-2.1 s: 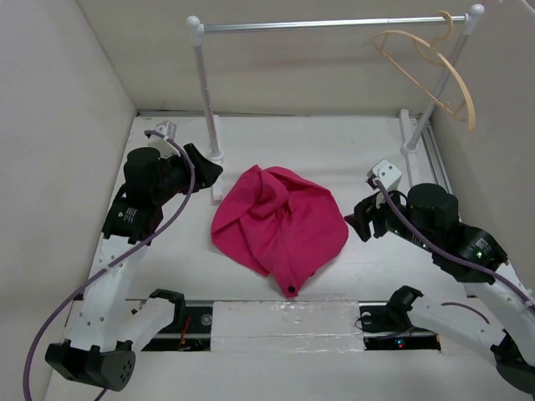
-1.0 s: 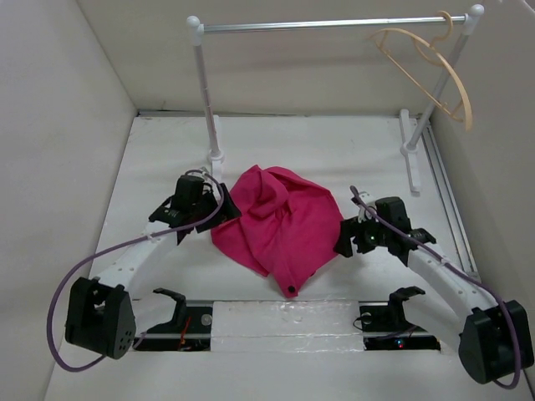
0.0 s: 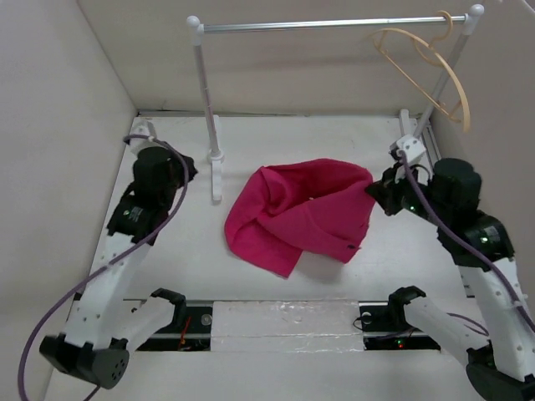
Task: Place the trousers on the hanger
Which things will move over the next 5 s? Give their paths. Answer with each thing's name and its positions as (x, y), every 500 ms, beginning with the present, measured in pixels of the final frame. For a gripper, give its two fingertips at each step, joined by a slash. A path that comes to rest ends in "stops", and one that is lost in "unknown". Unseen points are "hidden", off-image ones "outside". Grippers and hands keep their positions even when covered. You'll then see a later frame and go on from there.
pink trousers: (298, 212) (330, 231) (333, 236) (303, 219) (257, 194) (279, 206) (282, 199) (291, 227) (289, 231) stops
robot's left gripper: (190, 160)/(192, 159) (218, 207)/(240, 199) (241, 227)/(263, 217) (214, 148)/(216, 147) (147, 169)/(149, 167) (171, 217)/(173, 216) (149, 187)/(152, 186) (185, 233)/(189, 231) (162, 194)/(190, 177) (161, 182)/(182, 169) (181, 192)/(197, 184)
robot's right gripper: (366, 186)/(366, 186) (387, 182)/(387, 182) (375, 191)/(375, 191) (379, 173)/(379, 173) (381, 179)/(381, 179) (365, 138)/(365, 138) (403, 142)/(403, 142) (392, 174)/(407, 172) (371, 201)/(371, 201) (368, 210)/(379, 207) (362, 217)/(375, 212)

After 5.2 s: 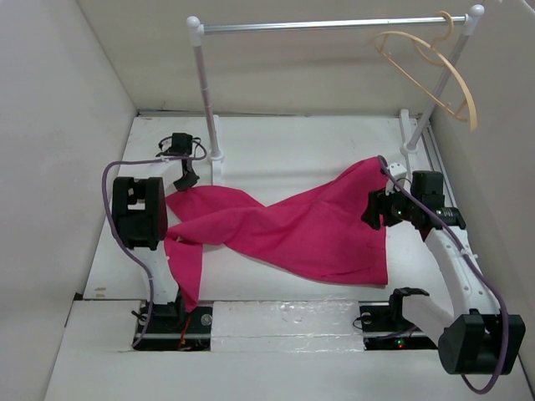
pink trousers: (287, 231) (263, 224) (248, 219) (250, 219) (259, 223) (257, 228) (257, 228) (257, 228) (257, 228) (264, 229) (269, 229)
robot's left gripper: (185, 189)/(188, 187) (144, 168)/(146, 167) (151, 159)/(153, 157) (151, 157)/(153, 155) (126, 155)/(127, 153) (116, 148)/(120, 140) (133, 186)/(141, 170) (144, 198)/(155, 178) (152, 193)/(159, 179) (146, 182)/(147, 180) (131, 167)/(133, 165)
robot's right gripper: (361, 217)/(376, 211) (362, 229)/(380, 226) (342, 243)/(356, 239) (340, 247)/(340, 247) (381, 238)/(381, 238) (383, 246)/(392, 247) (357, 212)/(357, 212) (344, 214)/(359, 207) (362, 202)/(378, 203) (370, 197)/(370, 197) (387, 195)/(387, 195)

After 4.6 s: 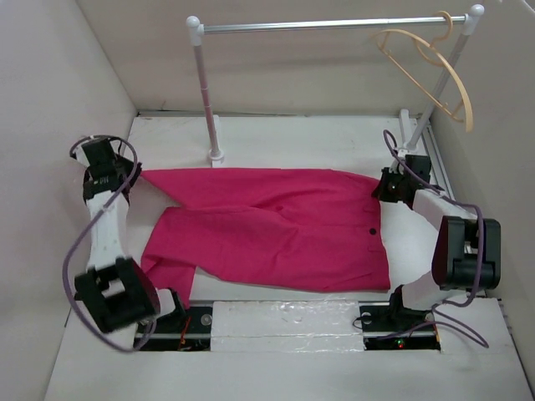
pink trousers: (266, 230) (270, 229) (272, 225) (273, 220) (273, 220) (273, 220) (273, 220) (273, 220) (276, 219) (279, 217) (280, 216)
robot's left gripper: (136, 170)/(137, 168) (137, 171)/(138, 170) (153, 150)/(169, 139) (144, 195)/(162, 178) (159, 225)/(176, 207) (136, 167)/(151, 147) (145, 156)/(159, 138) (143, 160)/(159, 143) (148, 168)/(163, 153) (196, 155)/(213, 147) (239, 226)/(248, 224)
robot's right gripper: (375, 194)/(375, 194) (394, 196)/(394, 196) (401, 190)/(405, 191) (376, 195)/(376, 195) (330, 241)/(337, 234) (238, 248)/(242, 233) (192, 253)/(195, 239) (191, 263)/(196, 246) (198, 250)/(198, 250) (287, 215)/(287, 215) (306, 227)/(315, 220)

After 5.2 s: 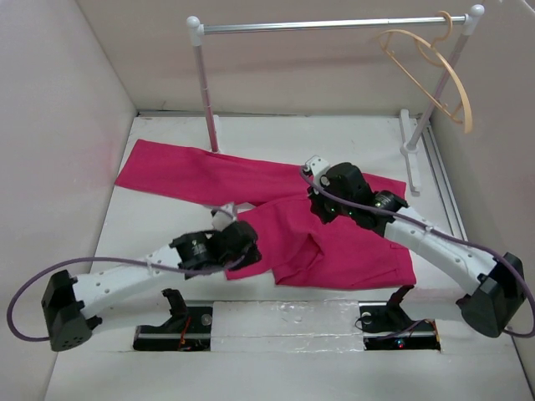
pink trousers: (280, 216) (280, 216) (280, 216) (280, 216) (280, 216) (283, 211) (280, 214) (280, 214) (278, 212) (278, 205) (276, 205)
robot's left gripper: (249, 260)/(260, 256) (237, 298)/(248, 290) (224, 294)/(236, 283) (230, 283)/(240, 274) (234, 271)/(237, 268) (217, 211)/(218, 209) (143, 186)/(144, 183) (128, 169)/(130, 167) (133, 168)/(136, 166) (129, 178)/(132, 176) (131, 187)/(134, 185)
robot's right gripper: (311, 210)/(311, 210) (318, 218)/(324, 212) (320, 239)/(324, 231) (323, 245)/(327, 236) (322, 246)/(326, 237) (328, 245)/(337, 230) (366, 225)/(375, 222) (393, 215)/(411, 218) (391, 201)/(391, 201) (395, 190)/(409, 191) (405, 246)/(416, 252)

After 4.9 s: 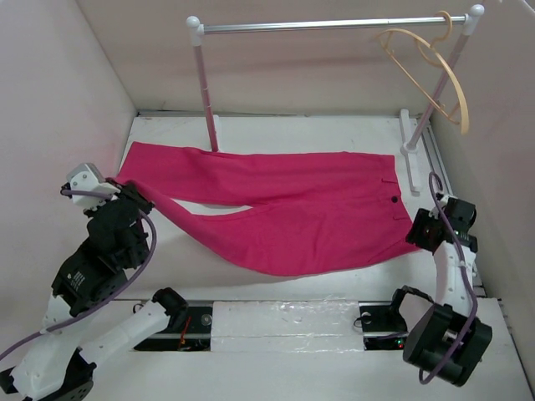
pink trousers: (277, 205) (275, 205) (275, 206) (273, 203) (267, 190) (265, 180) (264, 172) stops
robot's left gripper: (130, 184)/(132, 182) (129, 188)/(132, 186) (163, 175)/(166, 173) (137, 188)/(139, 186) (118, 182)/(120, 180) (109, 166)/(111, 164) (114, 151)/(116, 150) (105, 155)/(120, 137) (130, 199)/(142, 181) (150, 202)/(160, 188) (151, 191)/(152, 190)
robot's right gripper: (407, 237)/(418, 241) (402, 239)/(410, 245) (419, 226)/(419, 226) (417, 224)/(417, 224) (413, 188)/(413, 188) (403, 165)/(403, 165) (394, 134)/(394, 134) (381, 125)/(399, 124) (379, 172)/(388, 172) (373, 180)/(385, 185) (376, 182)/(376, 182)

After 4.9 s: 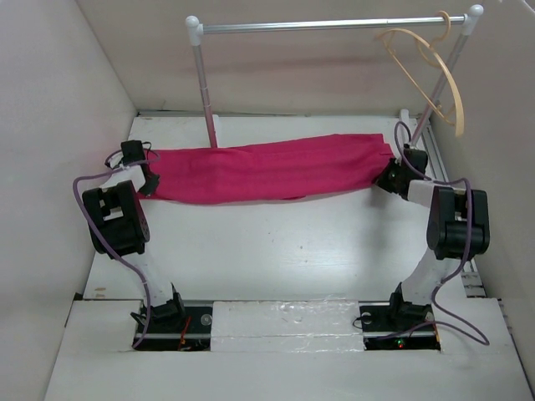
pink trousers: (263, 170) (269, 189) (271, 200) (272, 200) (274, 200) (286, 210) (291, 214) (284, 212) (272, 211) (282, 202) (301, 201)
robot's left gripper: (152, 191)/(153, 190) (148, 192)/(150, 191) (123, 211)/(141, 189) (149, 192)/(155, 186) (175, 199)/(178, 196) (157, 222)/(159, 218) (208, 188)/(213, 184) (260, 218)/(262, 217) (248, 233)/(250, 232) (267, 247)/(269, 246) (296, 247)/(298, 247)
robot's right gripper: (375, 181)/(375, 181) (403, 206)/(403, 206) (410, 214)/(422, 220) (408, 206)/(426, 215) (412, 222)/(412, 222) (438, 230)/(444, 234) (430, 234)/(446, 249) (429, 232)/(429, 233) (378, 197)/(379, 197) (383, 139)/(385, 139) (423, 137)/(425, 137)

